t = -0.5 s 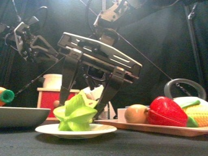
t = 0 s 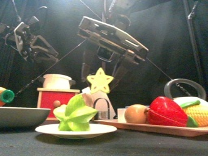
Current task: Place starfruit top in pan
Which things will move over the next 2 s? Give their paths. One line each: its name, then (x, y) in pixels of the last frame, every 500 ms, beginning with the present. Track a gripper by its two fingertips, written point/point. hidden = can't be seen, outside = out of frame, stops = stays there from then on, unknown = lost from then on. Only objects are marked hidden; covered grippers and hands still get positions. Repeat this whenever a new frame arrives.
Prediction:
yellow-green starfruit top: (100, 81) (137, 80) (161, 83) hidden hidden
right gripper: (83, 81)/(110, 90) (124, 81)/(145, 85) (155, 89)/(171, 92) (161, 107)/(178, 110) (161, 110)/(177, 113)

